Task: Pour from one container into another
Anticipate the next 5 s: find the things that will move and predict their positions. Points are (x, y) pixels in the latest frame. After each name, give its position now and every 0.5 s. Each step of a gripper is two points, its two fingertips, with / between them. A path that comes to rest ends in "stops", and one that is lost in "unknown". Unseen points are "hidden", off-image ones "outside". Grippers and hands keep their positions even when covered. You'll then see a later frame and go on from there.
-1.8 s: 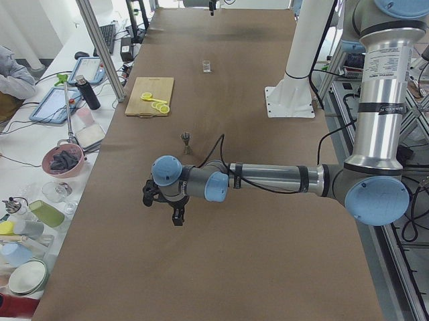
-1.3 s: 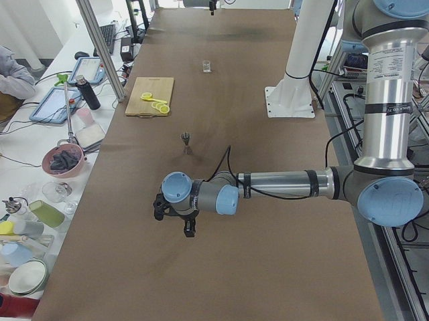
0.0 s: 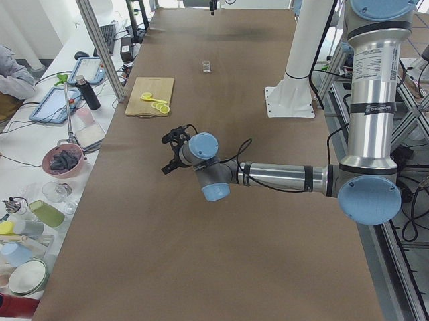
robot's left gripper: (167, 171)/(184, 159) (177, 144)/(193, 137) (182, 141)/(195, 130) (189, 142)/(199, 131) (193, 139)/(201, 128) (198, 142)/(204, 131) (197, 146)/(202, 134) (191, 149)/(195, 137) (188, 152)/(190, 140) stops
robot's right gripper: (214, 20)/(216, 15) (213, 20)/(215, 15) (210, 23)/(212, 19) (207, 24)/(206, 21) (205, 31)/(201, 29) (209, 38)/(203, 37) (214, 40)/(205, 40) (220, 45)/(209, 44) (223, 47)/(211, 45) (223, 53)/(211, 51) (222, 56)/(209, 54)

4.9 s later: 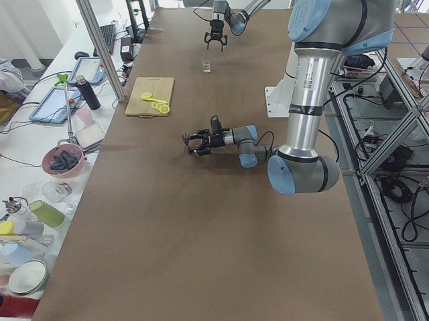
steel jigger: (186, 143) (186, 143) (186, 143) (186, 143) (185, 134) (187, 112) (188, 90) (189, 73) (191, 69) (194, 69) (196, 68)
small clear glass cup: (206, 66) (206, 66) (206, 66) (206, 66) (206, 66) (206, 66) (206, 66) (207, 66) (206, 64) (202, 58) (199, 52)
robot's left gripper: (189, 151)/(189, 139) (187, 151)/(187, 140) (184, 150)/(184, 141) (183, 148)/(183, 143) (181, 142)/(181, 139) (179, 110)/(179, 108) (184, 90)/(184, 88) (185, 73)/(186, 72) (187, 72)/(189, 71) (191, 69)/(193, 67) (195, 70)/(197, 68)
robot's right gripper: (222, 55)/(209, 54) (219, 59)/(206, 58) (215, 63)/(203, 62) (217, 65)/(204, 64) (214, 65)/(202, 64) (212, 67)/(199, 66) (213, 68)/(200, 68) (213, 69)/(202, 69) (213, 71)/(206, 71) (210, 67)/(203, 67) (205, 59)/(198, 59)

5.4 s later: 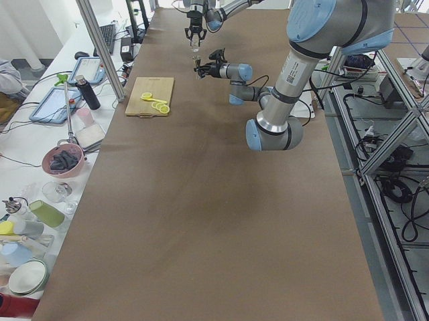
small clear glass cup: (195, 46) (192, 41) (190, 35) (188, 34) (187, 34) (187, 35) (191, 38) (195, 40) (199, 43) (199, 46) (199, 49)
robot's right gripper: (201, 52)/(194, 52) (197, 47)/(190, 46) (195, 41)/(187, 41) (193, 35)/(186, 35) (192, 36)/(184, 35) (191, 40)/(183, 39) (192, 43)/(184, 43) (197, 45)/(188, 45) (204, 46)/(196, 47) (206, 48)/(198, 49) (205, 52)/(197, 53)

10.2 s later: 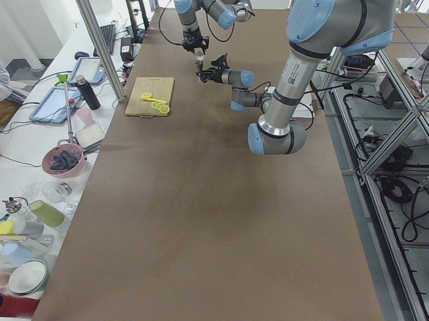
steel jigger: (200, 72) (200, 72) (200, 72) (200, 72) (199, 74) (198, 80) (197, 86) (188, 104) (183, 128) (184, 145) (189, 157)
small clear glass cup: (199, 54) (199, 52) (198, 50) (196, 46) (194, 41) (194, 40) (194, 38) (191, 36) (189, 38) (190, 43) (193, 49)
robot's left gripper: (197, 74)/(199, 73) (197, 74)/(199, 73) (197, 74)/(199, 73) (197, 74)/(199, 73) (198, 75)/(201, 73) (198, 80)/(200, 78) (192, 90)/(195, 88) (186, 103)/(188, 102) (177, 128)/(180, 126) (179, 153)/(181, 150) (188, 164)/(189, 161)
robot's right gripper: (205, 57)/(197, 59) (205, 56)/(197, 58) (205, 55)/(197, 56) (203, 50)/(195, 51) (199, 44)/(191, 45) (199, 44)/(191, 44) (199, 42)/(192, 42) (198, 39)/(191, 39) (194, 43)/(186, 43) (194, 49)/(187, 49) (198, 57)/(191, 56)

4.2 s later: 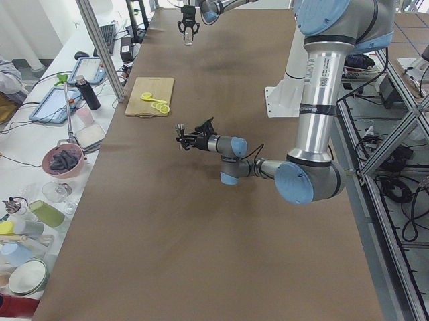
steel jigger: (181, 137) (186, 149) (191, 161) (193, 168) (194, 170) (194, 172) (193, 171) (192, 170) (190, 169) stops
small clear glass cup: (188, 39) (191, 46) (194, 52) (197, 55) (200, 56) stops
robot's left gripper: (177, 138)/(180, 136) (181, 157)/(183, 154) (189, 168)/(190, 165) (188, 173)/(189, 170) (191, 177)/(191, 173) (190, 172)/(190, 169) (189, 169)/(188, 166) (188, 172)/(188, 168) (185, 172)/(185, 169) stops
robot's right gripper: (193, 45)/(186, 45) (196, 52)/(189, 51) (200, 60)/(193, 59) (205, 61)/(198, 61) (207, 62)/(200, 61) (206, 62)/(200, 61) (208, 61)/(198, 60) (209, 61)/(197, 59) (208, 58)/(195, 57) (203, 50)/(192, 50) (186, 38)/(180, 36)

